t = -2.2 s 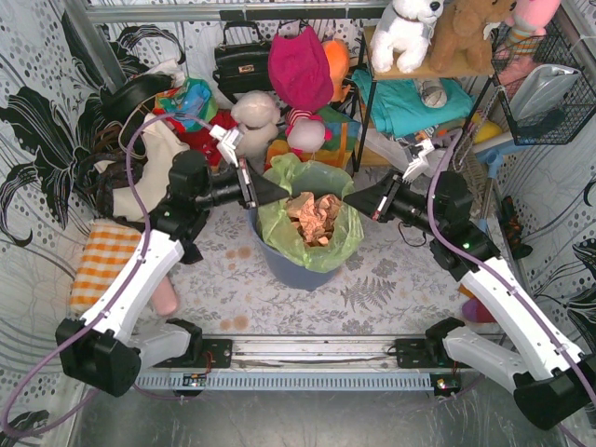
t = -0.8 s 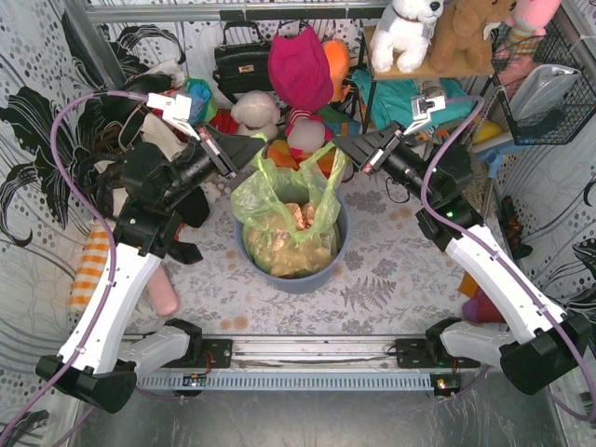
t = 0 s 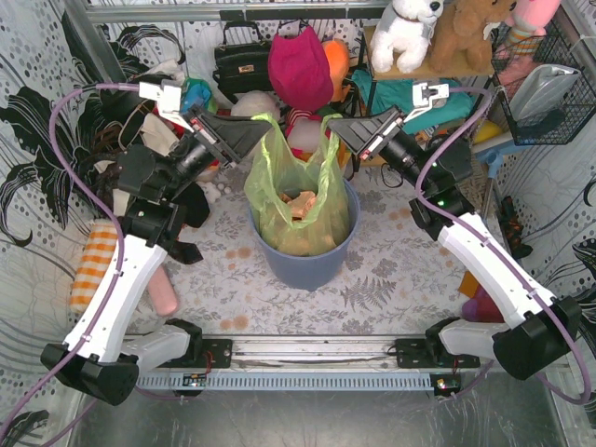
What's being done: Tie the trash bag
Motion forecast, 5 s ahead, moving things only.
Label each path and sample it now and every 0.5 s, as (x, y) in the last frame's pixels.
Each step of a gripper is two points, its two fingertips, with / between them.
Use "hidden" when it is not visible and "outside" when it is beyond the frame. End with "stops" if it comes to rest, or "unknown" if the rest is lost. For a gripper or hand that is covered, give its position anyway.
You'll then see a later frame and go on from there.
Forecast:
robot's left gripper: (264, 117)/(268, 120) (275, 128)/(281, 137) (273, 149)/(276, 159) (272, 121)/(276, 131) (272, 136)/(282, 150) (296, 143)/(301, 155) (303, 141)/(313, 155) (305, 155)/(315, 164) (297, 152)/(312, 164) (309, 159)/(312, 161) (263, 138)/(263, 138)
robot's right gripper: (330, 119)/(331, 119) (321, 139)/(323, 135) (328, 152)/(329, 149) (326, 121)/(326, 121) (322, 133)/(322, 133) (324, 136)/(324, 136) stops

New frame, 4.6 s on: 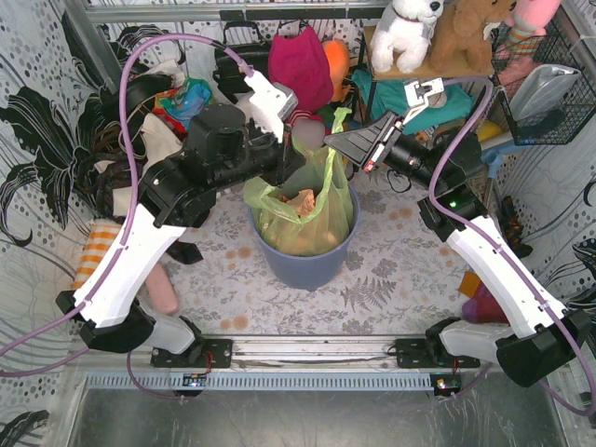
green plastic trash bag: (300, 197) (298, 191) (299, 191) (297, 190) (297, 190) (297, 190) (297, 190) (297, 191) (300, 189) (302, 183) (299, 189)
robot's left gripper: (303, 158)/(304, 158) (252, 125)/(252, 125) (261, 103)/(277, 108) (234, 95)/(269, 102) (231, 126)/(253, 125) (257, 131)/(261, 131) (261, 140)/(264, 141) (274, 135)/(275, 135) (289, 137)/(288, 139) (254, 82)/(255, 90) (262, 94)/(262, 94)
robot's right gripper: (326, 137)/(326, 137) (326, 137)/(326, 137) (325, 139)/(325, 139) (325, 139)/(325, 139) (325, 139)/(325, 139) (325, 139)/(325, 139) (325, 139)/(325, 139) (323, 138)/(324, 137) (322, 113)/(323, 112) (336, 82)/(337, 82) (334, 96)/(334, 96)

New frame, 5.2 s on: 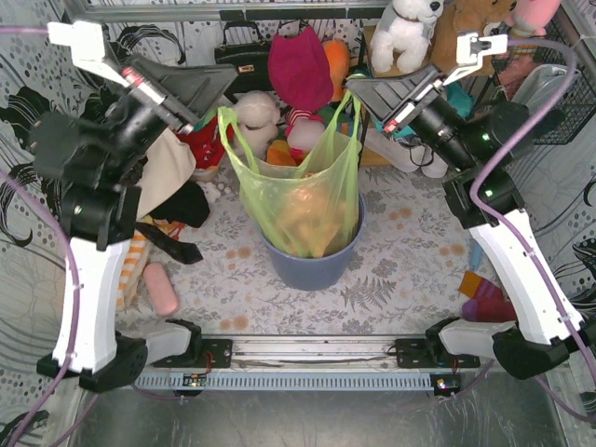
green plastic trash bag: (300, 187) (313, 188) (310, 188) (312, 190) (298, 200) (283, 198) (300, 197) (303, 195) (304, 195) (304, 193) (312, 177)
blue trash bin: (309, 231) (310, 231) (310, 231) (310, 231) (287, 247) (277, 250) (306, 240) (307, 239) (307, 239) (307, 239) (317, 219)
robot's left gripper: (231, 68)/(231, 68) (250, 116)/(258, 123) (273, 138)/(274, 145) (289, 117)/(290, 117) (226, 111)/(226, 111) (244, 93)/(244, 93) (246, 122)/(251, 125) (247, 106)/(264, 113) (250, 108)/(269, 112) (261, 91)/(264, 91) (238, 89)/(238, 89)
robot's right gripper: (352, 80)/(352, 80) (351, 115)/(351, 115) (351, 114)/(351, 114) (357, 110)/(357, 110) (402, 108)/(402, 108) (367, 91)/(367, 91) (369, 107)/(369, 106) (357, 116)/(363, 115) (349, 118)/(355, 117) (352, 95)/(352, 95) (364, 106)/(364, 106)

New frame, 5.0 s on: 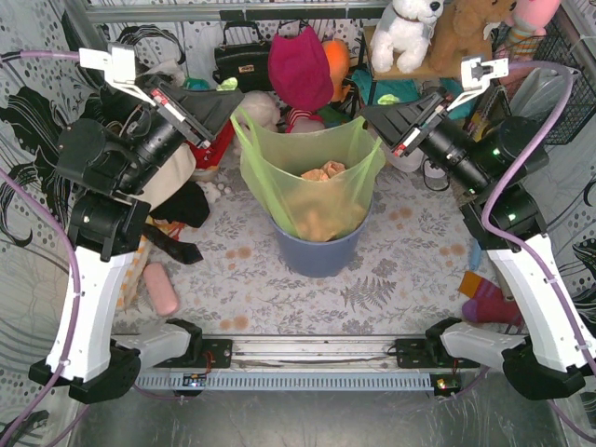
robot's left gripper: (238, 90)/(238, 90) (227, 101)/(245, 107) (246, 87)/(257, 104) (339, 142)/(354, 159) (352, 153)/(369, 168) (353, 151)/(370, 165) (364, 154)/(384, 165) (362, 154)/(382, 165) (361, 154)/(381, 165) (352, 154)/(373, 162) (348, 119)/(382, 135)
robot's right gripper: (364, 108)/(364, 108) (365, 107)/(374, 104) (389, 99)/(402, 96) (385, 96)/(396, 94) (379, 91)/(386, 90) (383, 91)/(383, 91) (390, 77)/(390, 77) (380, 95)/(393, 95) (375, 96)/(375, 96) (375, 91)/(375, 91) (373, 95)/(373, 95)

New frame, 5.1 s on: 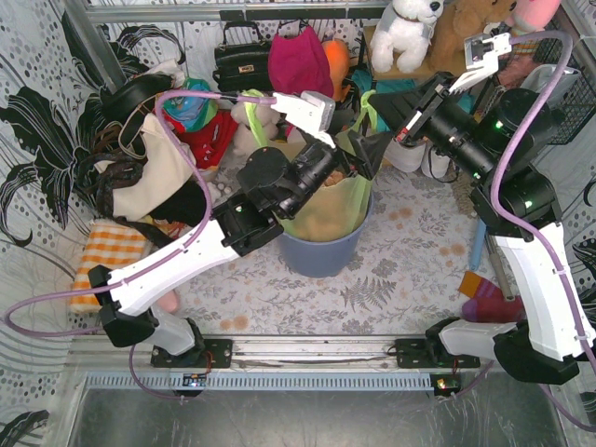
robot's left gripper: (351, 112)/(390, 131) (356, 97)/(385, 116) (373, 114)/(378, 120) (375, 120)/(376, 121) (376, 122)/(377, 123) (365, 111)/(385, 131) (364, 99)/(384, 118) (373, 101)/(382, 109) (379, 112)/(379, 112) (378, 145)/(378, 145) (377, 150)/(378, 150)
robot's right gripper: (373, 97)/(373, 97) (373, 99)/(373, 99) (372, 100)/(372, 100) (374, 95)/(381, 93) (370, 96)/(373, 95) (377, 95)/(377, 95) (375, 96)/(375, 96) (376, 95)/(376, 95) (372, 94)/(377, 93) (331, 101)/(345, 86) (303, 113)/(305, 88)

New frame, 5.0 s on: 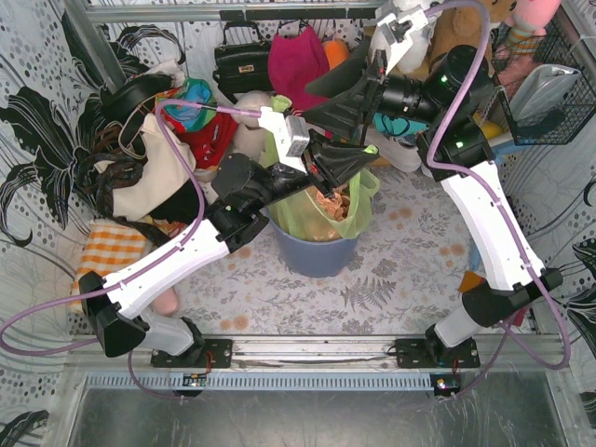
robot's left gripper: (377, 149)/(377, 149) (378, 152)/(378, 152) (378, 153)/(378, 153) (377, 154)/(377, 154) (376, 153)/(377, 154) (377, 154)/(377, 155) (377, 154)/(377, 155) (371, 136)/(371, 136) (353, 131)/(354, 132) (342, 129)/(343, 129) (334, 122)/(334, 123)
robot's right gripper: (305, 113)/(308, 88) (280, 111)/(277, 93) (274, 99)/(272, 92) (273, 105)/(271, 94) (276, 109)/(272, 95) (280, 110)/(277, 96) (276, 99)/(276, 99) (268, 81)/(268, 81) (302, 88)/(302, 88) (337, 114)/(337, 114) (342, 130)/(342, 130)

